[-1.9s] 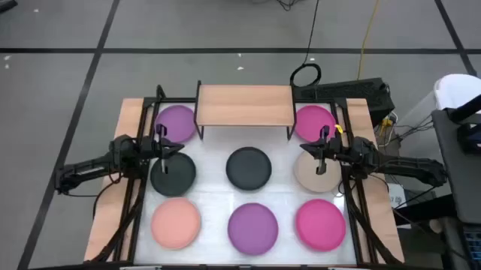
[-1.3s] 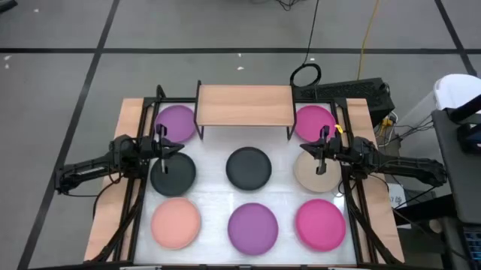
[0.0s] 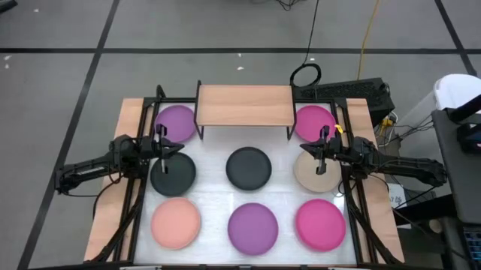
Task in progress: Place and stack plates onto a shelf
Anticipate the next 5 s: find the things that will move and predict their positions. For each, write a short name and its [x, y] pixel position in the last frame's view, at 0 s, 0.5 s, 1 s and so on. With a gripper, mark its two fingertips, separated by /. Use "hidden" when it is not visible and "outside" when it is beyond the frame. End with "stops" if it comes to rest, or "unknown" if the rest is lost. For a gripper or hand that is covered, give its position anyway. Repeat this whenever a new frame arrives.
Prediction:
robot's right gripper: [299, 147]/[299, 147] [299, 147]/[299, 147] [299, 147]/[299, 147] [301, 143]/[301, 143] [314, 139]/[314, 139] [281, 154]/[281, 154] [263, 173]/[263, 172] [259, 192]/[258, 183] [259, 190]/[258, 182] [261, 182]/[261, 177] [253, 179]/[253, 179]

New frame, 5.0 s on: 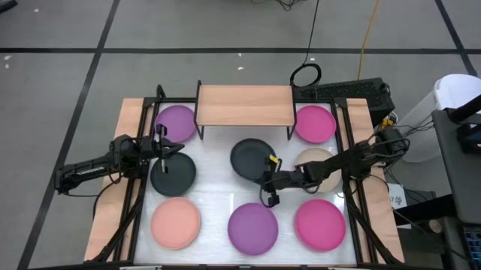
dark gray plate: [253, 160] [264, 113] [269, 93] [266, 100] stops
robot's left gripper: [184, 147]/[184, 147] [184, 147]/[184, 147] [184, 147]/[184, 147] [184, 147]/[184, 147] [184, 147]/[184, 147] [184, 147]/[184, 147] [184, 147]/[184, 147] [184, 147]/[184, 147] [178, 143]/[178, 143] [159, 137]/[159, 137] [182, 136]/[182, 136]
robot's right gripper: [253, 179]/[253, 179] [260, 135]/[260, 135] [262, 114]/[262, 114] [257, 121]/[257, 121] [257, 123]/[258, 120] [259, 120]/[261, 115] [265, 145]/[265, 138] [271, 168]/[270, 161] [272, 171]/[271, 164] [272, 171]/[271, 164] [271, 164]/[271, 157]

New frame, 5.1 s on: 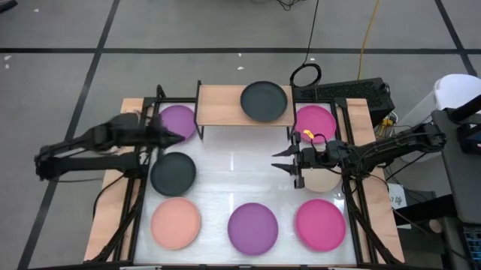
purple plate: [176, 124] [176, 124] [176, 124] [176, 124] [176, 124] [176, 124] [176, 124] [169, 128] [162, 123] [162, 94] [205, 83]
robot's left gripper: [187, 139]/[187, 139] [183, 149]/[184, 150] [182, 139]/[184, 146] [181, 133]/[184, 139] [180, 133]/[185, 138] [180, 137]/[184, 142] [181, 139]/[182, 141] [177, 145]/[177, 145] [174, 137]/[174, 137] [175, 112]/[175, 112] [217, 108]/[217, 108]

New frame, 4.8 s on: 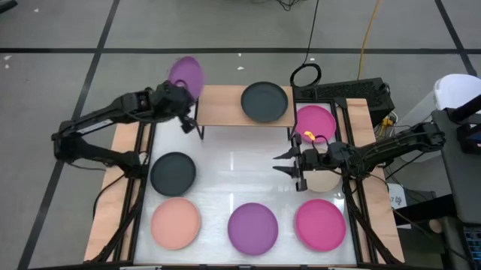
purple plate: [186, 79] [235, 89] [262, 96] [264, 98] [264, 100] stops
robot's left gripper: [195, 103]/[195, 103] [241, 111]/[241, 111] [253, 118]/[253, 118] [256, 114]/[256, 115] [255, 108]/[256, 114] [230, 108]/[231, 116] [208, 145]/[209, 153] stops
robot's right gripper: [273, 167]/[272, 159] [281, 165]/[280, 158] [290, 169]/[289, 161] [289, 170]/[287, 163] [288, 171]/[286, 163] [286, 171]/[285, 163] [282, 157]/[283, 150] [292, 154]/[294, 148] [303, 152]/[307, 147] [304, 149]/[307, 144] [305, 140]/[309, 136]

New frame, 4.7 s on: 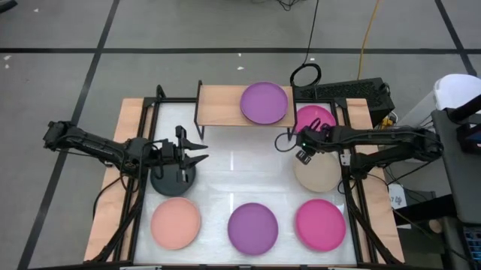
pink plate: [315, 124] [315, 124] [315, 124] [315, 118] [316, 104] [317, 90] [302, 79] [269, 87] [264, 96] [264, 100] [264, 102]
robot's right gripper: [306, 145]/[310, 141] [306, 139]/[310, 135] [310, 142]/[314, 138] [310, 141]/[311, 140] [306, 133]/[306, 133] [310, 112]/[310, 112] [298, 91]/[298, 91] [262, 106]/[262, 106] [261, 114]/[261, 113] [261, 117]/[263, 112] [259, 119]/[261, 112]

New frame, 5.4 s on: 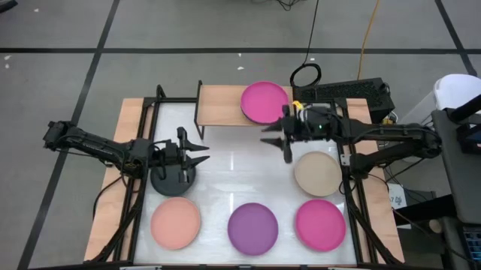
purple plate: [253, 229] [253, 229] [253, 229] [253, 229] [253, 229] [253, 229] [253, 230] [253, 233] [254, 235] [256, 190] [257, 146]
robot's left gripper: [209, 149]/[210, 156] [211, 152]/[211, 159] [209, 159]/[209, 165] [207, 185]/[207, 191] [227, 214]/[223, 220] [229, 227]/[225, 230] [233, 231]/[228, 233] [233, 228]/[228, 231] [233, 228]/[228, 231] [235, 223]/[235, 223] [239, 174]/[239, 174]
robot's right gripper: [260, 141]/[260, 133] [263, 175]/[262, 166] [267, 173]/[266, 166] [272, 171]/[270, 164] [271, 172]/[270, 164] [272, 172]/[271, 165] [272, 172]/[271, 165] [272, 172]/[271, 165] [272, 172]/[271, 165] [275, 170]/[273, 163] [295, 173]/[292, 164]

